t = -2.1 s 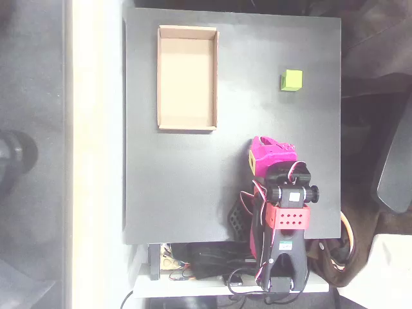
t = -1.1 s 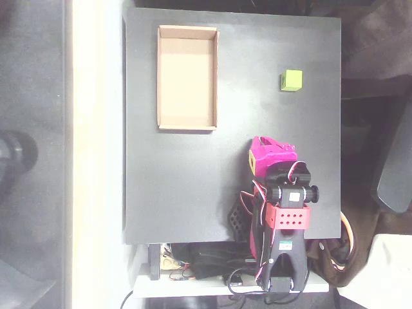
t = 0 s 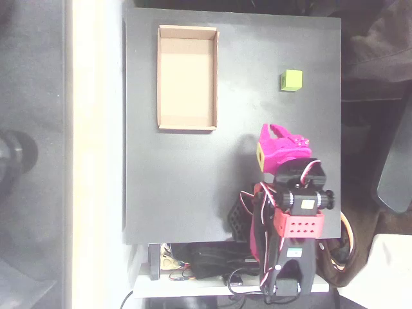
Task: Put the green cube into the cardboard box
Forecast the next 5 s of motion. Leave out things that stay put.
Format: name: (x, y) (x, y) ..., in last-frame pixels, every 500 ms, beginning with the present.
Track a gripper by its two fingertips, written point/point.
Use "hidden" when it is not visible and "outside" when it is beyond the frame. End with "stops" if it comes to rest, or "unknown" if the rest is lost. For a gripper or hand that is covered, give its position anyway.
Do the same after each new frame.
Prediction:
green cube: (292, 80) (292, 80) (292, 80) (292, 80) (292, 80) (292, 80) (290, 80) (288, 80) (287, 80) (285, 80) (281, 80)
gripper: (269, 124)/(269, 124) (290, 70)/(290, 70) (315, 47)/(315, 47) (304, 60)/(304, 60) (296, 65)/(319, 70) (291, 69)/(315, 74) (278, 73)/(302, 76) (273, 79)/(297, 82) (272, 81)/(295, 83) (272, 81)/(294, 83) (272, 81)/(284, 82)

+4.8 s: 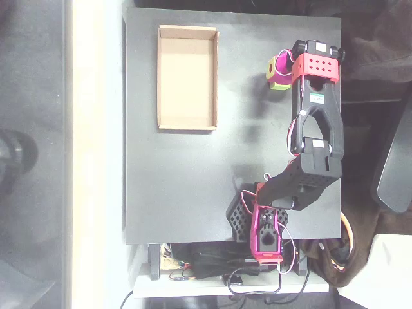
green cube: (281, 80) (281, 80) hidden (317, 34) (252, 33) (214, 47) (191, 57) hidden hidden hidden hidden
gripper: (272, 81)/(285, 82) (273, 80)/(285, 81) (291, 51)/(305, 53) (301, 32)/(318, 33) (234, 37)/(251, 31) (186, 57)/(202, 47) (183, 69)/(196, 61) (183, 90)/(194, 83) (185, 95)/(195, 88) (185, 95)/(196, 88) (184, 95)/(204, 82)

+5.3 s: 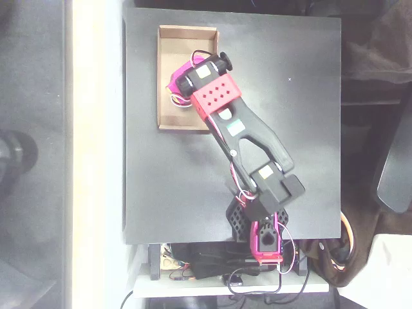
gripper: (181, 87)/(201, 73) (184, 58)/(211, 42) (250, 36)/(285, 26) (299, 34)/(335, 34) (294, 53)/(311, 54) (285, 89)/(287, 89) (274, 110)/(274, 110) (263, 148)/(263, 148) (260, 147)/(260, 147) stops

